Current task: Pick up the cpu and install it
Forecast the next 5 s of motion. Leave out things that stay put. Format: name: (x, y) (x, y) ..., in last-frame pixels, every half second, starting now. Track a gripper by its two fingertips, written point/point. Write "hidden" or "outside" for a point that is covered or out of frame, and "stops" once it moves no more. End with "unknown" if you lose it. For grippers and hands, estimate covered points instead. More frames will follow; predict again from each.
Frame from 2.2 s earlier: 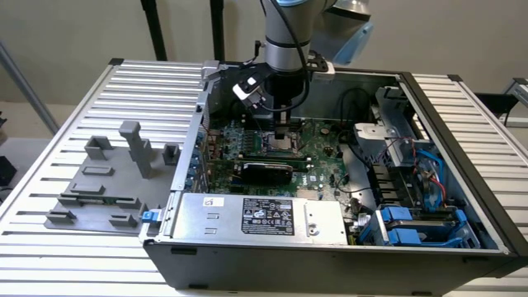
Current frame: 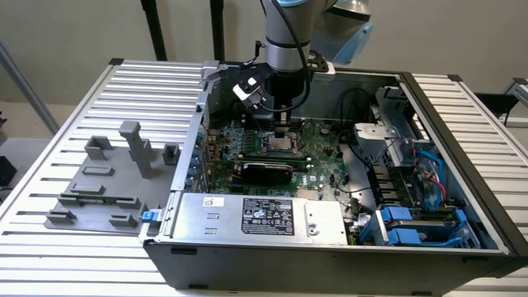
gripper: (280, 137)/(280, 137) (287, 135)/(287, 135) (295, 129)/(295, 129) (305, 123)/(305, 123) (316, 119)/(316, 119) (326, 119)/(326, 119) (328, 123)/(328, 123) (327, 127)/(327, 127) (326, 130)/(326, 130) (323, 133)/(323, 133) (320, 134)/(320, 133)

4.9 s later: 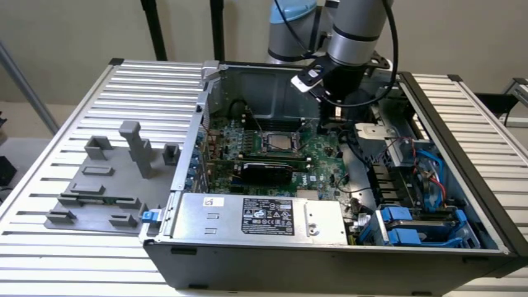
metal CPU socket load plate: (299, 136) (299, 136) (297, 135) (292, 135) (285, 137) (283, 138) (282, 140) stops
gripper: (321, 134)/(321, 133) (315, 133)/(315, 133) (309, 133)/(309, 133) (302, 132)/(302, 132) (295, 132)/(295, 132) (287, 133)/(287, 133) (279, 134)/(279, 134) (271, 135)/(271, 135) (261, 136)/(261, 136) (253, 135)/(253, 135) (247, 135)/(247, 134)

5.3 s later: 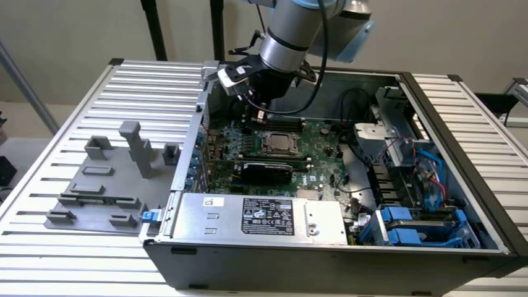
gripper: (246, 133)/(246, 133) (246, 132)/(246, 132) (246, 132)/(246, 132) (246, 132)/(246, 132) (246, 132)/(246, 132) (244, 131)/(244, 131) (244, 129)/(244, 129) (244, 127)/(244, 126) (245, 125)/(245, 125) (245, 124)/(245, 123) (244, 121)/(244, 120)

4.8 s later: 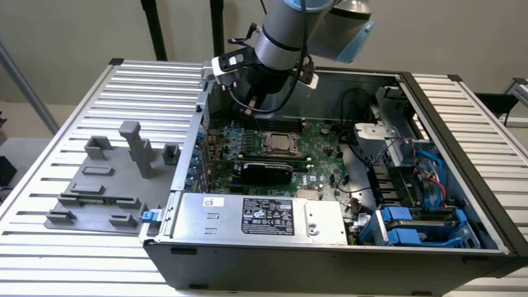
thin metal socket lever: (255, 120) (255, 120) (255, 120) (255, 120) (256, 120) (259, 120) (268, 122) (273, 123) stops
gripper: (245, 122)/(245, 122) (243, 119)/(243, 119) (242, 116)/(242, 116) (243, 114)/(243, 114) (244, 114)/(245, 113) (246, 113)/(246, 112) (249, 112)/(249, 112) (253, 112)/(253, 112) (258, 112)/(258, 112) stops

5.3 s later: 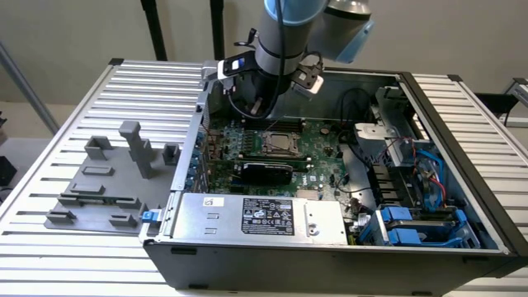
gripper: (261, 117)/(261, 117) (261, 121)/(261, 121) (262, 123)/(262, 123) (263, 126)/(263, 125) (263, 125)/(263, 125) (263, 125)/(263, 125) (264, 126)/(264, 126) (266, 126)/(266, 126) (269, 126)/(269, 126) (273, 126)/(273, 126) (275, 127)/(275, 127)

